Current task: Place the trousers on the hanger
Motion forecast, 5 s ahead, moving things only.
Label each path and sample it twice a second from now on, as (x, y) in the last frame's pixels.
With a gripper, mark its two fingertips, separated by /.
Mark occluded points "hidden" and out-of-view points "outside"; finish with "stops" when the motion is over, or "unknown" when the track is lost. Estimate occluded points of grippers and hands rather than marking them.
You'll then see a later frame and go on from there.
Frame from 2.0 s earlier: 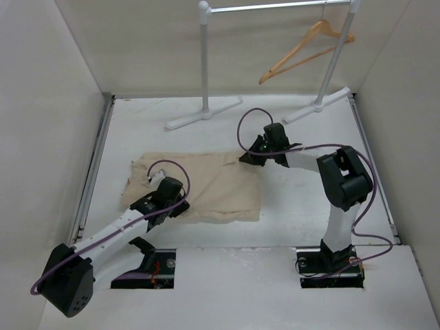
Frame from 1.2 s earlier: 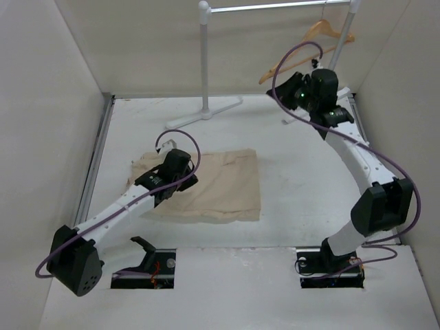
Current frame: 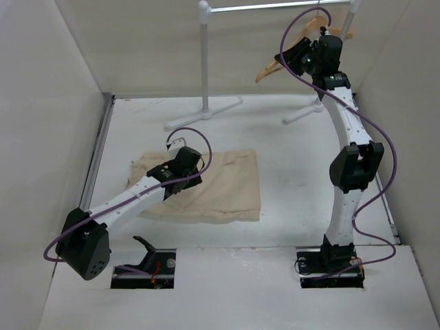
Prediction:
wooden hanger: (307, 46) (298, 49) (291, 52) (284, 67) (271, 106) (264, 136) (262, 149) (261, 157) (261, 167) (261, 179) (255, 185)
robot's left gripper: (191, 180)/(198, 178) (188, 178)/(200, 173) (190, 171)/(203, 166) (191, 162)/(204, 156) (218, 123)/(232, 119) (246, 131)/(259, 129) (239, 143)/(252, 139) (234, 147)/(246, 141) (249, 146)/(252, 144) (249, 166)/(252, 164) (245, 172)/(248, 170)
robot's right gripper: (276, 57)/(279, 60) (274, 63)/(277, 66) (272, 70)/(274, 72) (275, 69)/(276, 71) (265, 118)/(266, 120) (256, 166)/(259, 167) (260, 168)/(262, 169) (260, 168)/(263, 169) (263, 180)/(266, 182) (263, 183)/(266, 185) (253, 183)/(259, 186)

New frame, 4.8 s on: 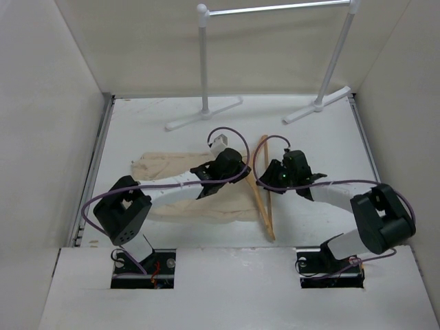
beige folded trousers: (196, 186) (195, 186) (192, 184) (189, 185) (191, 185) (196, 184) (201, 184) (208, 179) (223, 159) (233, 149) (245, 146)
wooden hanger: (260, 185) (249, 185) (217, 185) (204, 187) (199, 188) (193, 189) (188, 187) (193, 179) (209, 152) (226, 140) (236, 135)
robot's left gripper: (246, 170)/(249, 169) (241, 172)/(244, 170) (198, 173)/(201, 170) (191, 174)/(194, 173) (190, 174)/(193, 173) (181, 175)/(185, 173) (178, 170)/(182, 169) (186, 158)/(190, 157) (198, 130)/(202, 129) (220, 110)/(224, 109) (228, 109)/(232, 109)
robot's right gripper: (256, 183)/(263, 187) (254, 183)/(254, 183) (266, 165)/(266, 165) (254, 172)/(262, 177) (248, 192)/(248, 192) (259, 185)/(259, 185) (260, 186)/(260, 186) (261, 187)/(262, 187) (259, 162)/(270, 165) (226, 149)/(237, 145) (216, 158)/(219, 158)

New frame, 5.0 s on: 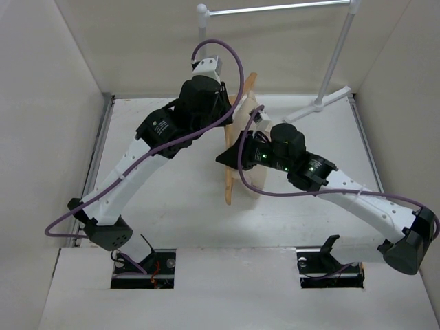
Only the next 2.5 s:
beige folded trousers: (246, 146) (259, 132) (271, 115) (277, 96) (279, 95) (272, 89)
wooden hanger: (236, 135) (251, 109) (267, 82) (278, 63) (281, 58) (274, 53)
robot's left gripper: (228, 108)/(233, 108) (210, 90)/(242, 84) (161, 131)/(188, 121) (177, 184)/(201, 174) (180, 183)/(203, 172) (179, 176)/(201, 164)
robot's right gripper: (216, 158)/(219, 157) (226, 141)/(229, 142) (244, 89)/(246, 91) (255, 60)/(257, 63) (261, 63)/(263, 67) (271, 58)/(283, 72)

